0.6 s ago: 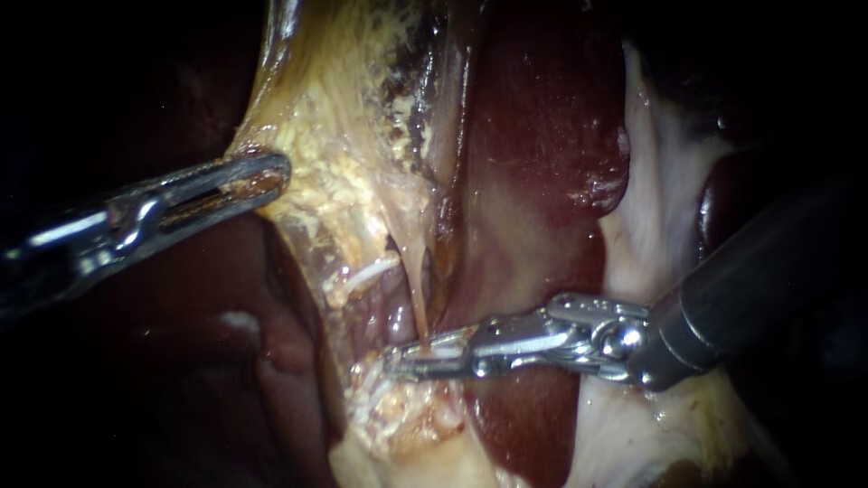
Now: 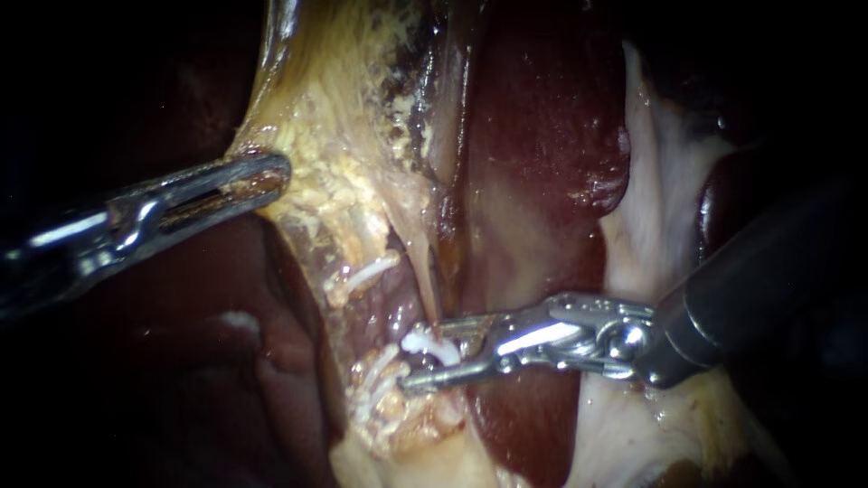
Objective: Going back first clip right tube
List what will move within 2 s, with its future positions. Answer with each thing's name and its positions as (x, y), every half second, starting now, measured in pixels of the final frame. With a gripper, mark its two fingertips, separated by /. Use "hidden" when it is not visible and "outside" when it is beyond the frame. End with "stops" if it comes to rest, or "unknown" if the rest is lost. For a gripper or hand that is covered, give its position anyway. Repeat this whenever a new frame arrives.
left gripper: (285, 164)/(283, 187) (285, 164)/(283, 187) (284, 164)/(283, 187) (291, 167)/(289, 190) (308, 172)/(306, 195)
right gripper: (416, 328)/(401, 385) (441, 309)/(422, 377) (478, 286)/(465, 360) (514, 231)/(513, 317) (521, 221)/(521, 312)

